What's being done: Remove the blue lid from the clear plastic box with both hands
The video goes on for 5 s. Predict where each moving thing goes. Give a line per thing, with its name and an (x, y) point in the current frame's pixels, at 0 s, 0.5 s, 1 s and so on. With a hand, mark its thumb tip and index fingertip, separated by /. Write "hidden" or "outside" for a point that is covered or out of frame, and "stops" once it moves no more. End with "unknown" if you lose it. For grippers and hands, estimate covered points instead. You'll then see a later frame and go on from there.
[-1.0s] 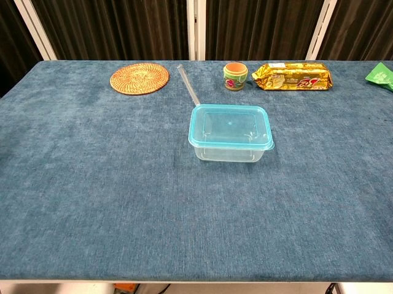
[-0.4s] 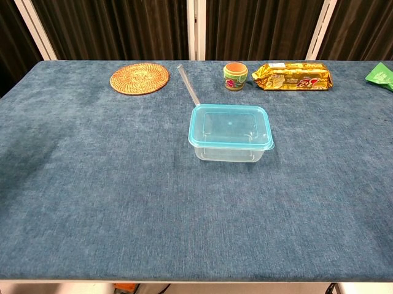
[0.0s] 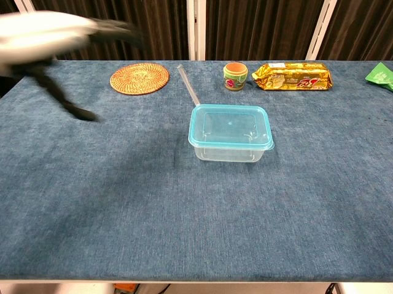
blue plastic lid: (230, 126) (230, 126) (228, 126) (224, 123) (229, 123) (232, 123) (231, 124) (230, 124) (228, 122) (226, 120) (224, 118)
clear plastic box: (230, 134) (230, 134) (227, 134) (223, 131) (228, 130) (232, 132) (231, 132) (230, 133) (227, 131) (226, 129) (224, 127)
left robot hand: (98, 119)/(142, 47) (225, 162)/(282, 108) (225, 149)/(263, 95) (204, 146)/(239, 96) (209, 145)/(237, 102) (214, 147)/(238, 103) (214, 148)/(237, 104) (212, 150)/(236, 104) (211, 149)/(233, 102) (209, 147)/(231, 101) (208, 147)/(230, 100)
right robot hand: outside outside outside outside outside (335, 136)/(304, 56) (281, 146)/(247, 77) (264, 149)/(232, 78) (262, 145)/(232, 73) (259, 139)/(230, 66) (257, 134)/(228, 59)

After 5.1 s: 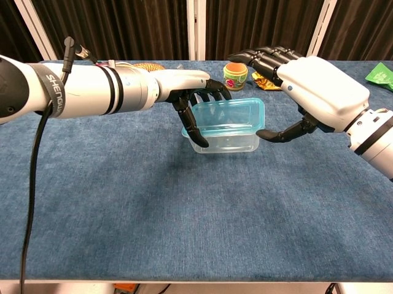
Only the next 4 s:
blue plastic lid: (224, 118) (223, 116) (223, 115) (226, 115) (225, 113) (229, 100) (266, 78) (321, 85) (308, 127)
left robot hand: (208, 146)/(230, 100) (208, 147)/(230, 101) (208, 148)/(231, 102) (208, 151)/(235, 104) (204, 150)/(233, 101) (194, 145)/(228, 88) (164, 126)/(192, 65) (108, 101)/(127, 36) (36, 88)/(48, 17)
right robot hand: (257, 133)/(228, 58) (257, 127)/(231, 51) (257, 121)/(232, 49) (257, 118)/(241, 77) (257, 116)/(241, 80) (264, 106)/(248, 66) (306, 88)/(292, 42) (354, 92)/(344, 48) (353, 130)/(332, 55)

